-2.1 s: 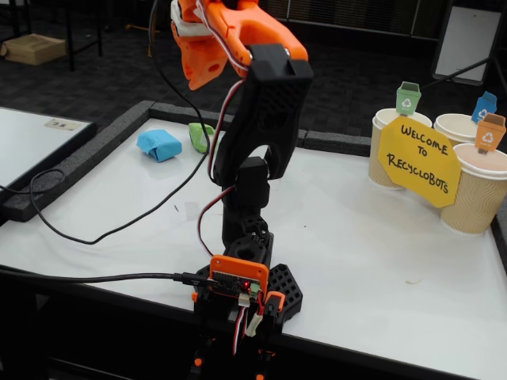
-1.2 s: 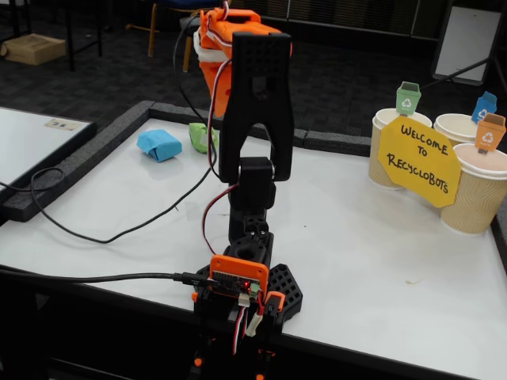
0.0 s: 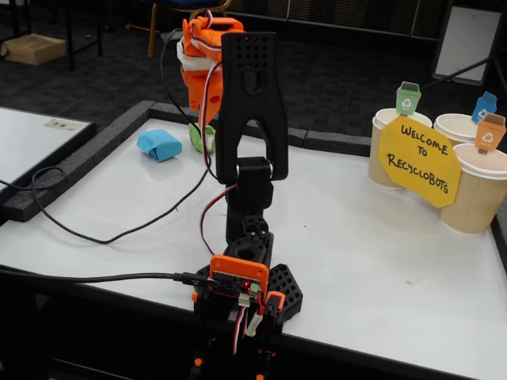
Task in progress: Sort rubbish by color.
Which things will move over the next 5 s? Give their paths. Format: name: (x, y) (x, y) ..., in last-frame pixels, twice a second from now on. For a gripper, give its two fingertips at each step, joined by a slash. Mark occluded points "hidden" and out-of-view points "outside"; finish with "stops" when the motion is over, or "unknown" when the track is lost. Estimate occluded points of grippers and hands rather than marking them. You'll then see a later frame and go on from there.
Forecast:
green crumpled paper: (204, 138) (204, 138) (203, 138) (204, 140) (218, 143) (233, 145) (238, 145) (251, 144) (259, 143) stops
gripper: (204, 125)/(201, 117) (206, 135)/(201, 121) (206, 141)/(199, 122) (212, 155)/(205, 138) (211, 152)/(208, 144) (213, 153)/(212, 152) (214, 140)/(211, 130) (243, 144)/(241, 134) (264, 145)/(263, 136) (270, 149)/(270, 147) (266, 146)/(266, 144)

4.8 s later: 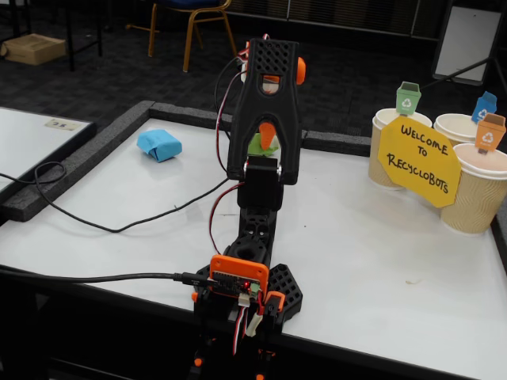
green crumpled paper: (261, 144) (258, 137) (256, 102) hidden (300, 83) (324, 85) (345, 79) (350, 67) (358, 65) (375, 69) (389, 82)
gripper: (268, 148)/(268, 146) (265, 140)/(265, 138) (271, 102)/(271, 99) (289, 87)/(289, 85) (309, 88)/(309, 85) (328, 91)/(328, 88) (355, 88)/(356, 85) (345, 70)/(346, 67) (357, 71)/(358, 68) (377, 77)/(378, 74) (393, 85)/(394, 82)

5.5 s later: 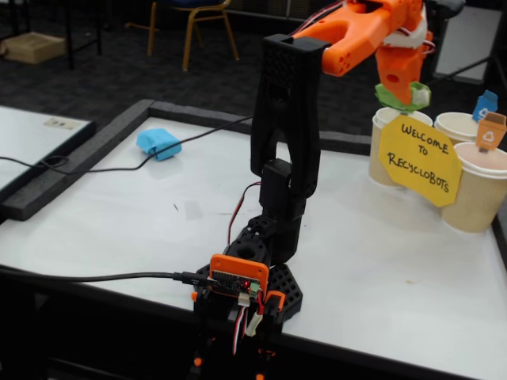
gripper: (413, 100)/(414, 98) (422, 96)/(423, 94) (419, 97)/(421, 94) (418, 99)/(422, 91) (409, 106)/(410, 105) (378, 66)/(378, 66) (338, 74)/(338, 73) (267, 88)/(267, 88) (222, 85)/(222, 85) (216, 85)/(216, 85) (213, 83)/(213, 83)

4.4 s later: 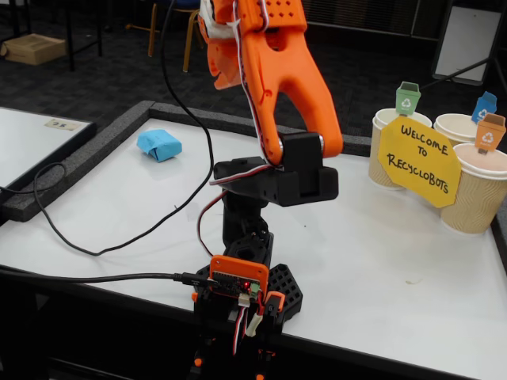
blue crumpled paper: (159, 145) (159, 145) (159, 145) (159, 145) (159, 145) (159, 145) (159, 145) (159, 145) (156, 148) (144, 153) (137, 158)
gripper: (217, 85)/(217, 85) (214, 80)/(214, 80) (199, 101)/(196, 96) (174, 127)/(168, 120) (166, 136)/(155, 123) (161, 141)/(145, 122) (174, 151)/(161, 133) (186, 154)/(176, 138) (185, 156)/(173, 143) (174, 158)/(162, 146) (174, 157)/(173, 155)

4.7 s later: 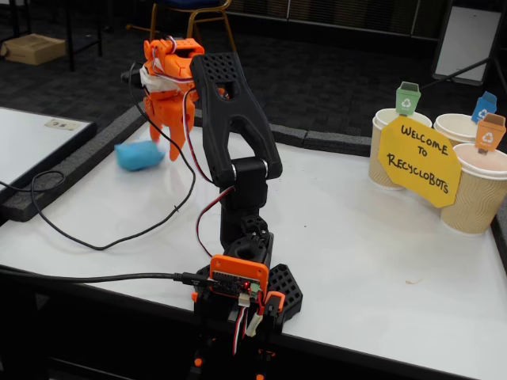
blue crumpled paper: (139, 155) (135, 159) (131, 163) (128, 166) (125, 167) stops
gripper: (174, 158)/(166, 149) (174, 157)/(171, 154) (173, 165)/(163, 156) (159, 179)/(146, 172) (159, 177)/(146, 170) (149, 142)/(135, 132) (137, 157)/(121, 148) (131, 174)/(113, 168) (120, 178)/(102, 172) (130, 172)/(113, 165) (134, 170)/(120, 165)

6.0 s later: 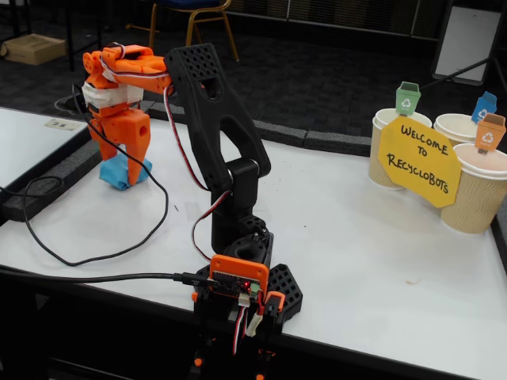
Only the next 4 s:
blue crumpled paper: (125, 171) (150, 132) (176, 93) (232, 64) (289, 58) (325, 55) (342, 52) (354, 52) (388, 57)
gripper: (133, 184)/(126, 182) (136, 176)/(132, 174) (167, 114)/(164, 111) (244, 65)/(242, 61) (288, 78)/(287, 74) (319, 71)/(319, 66) (336, 69)/(337, 63) (351, 70)/(352, 65) (383, 76)/(384, 71)

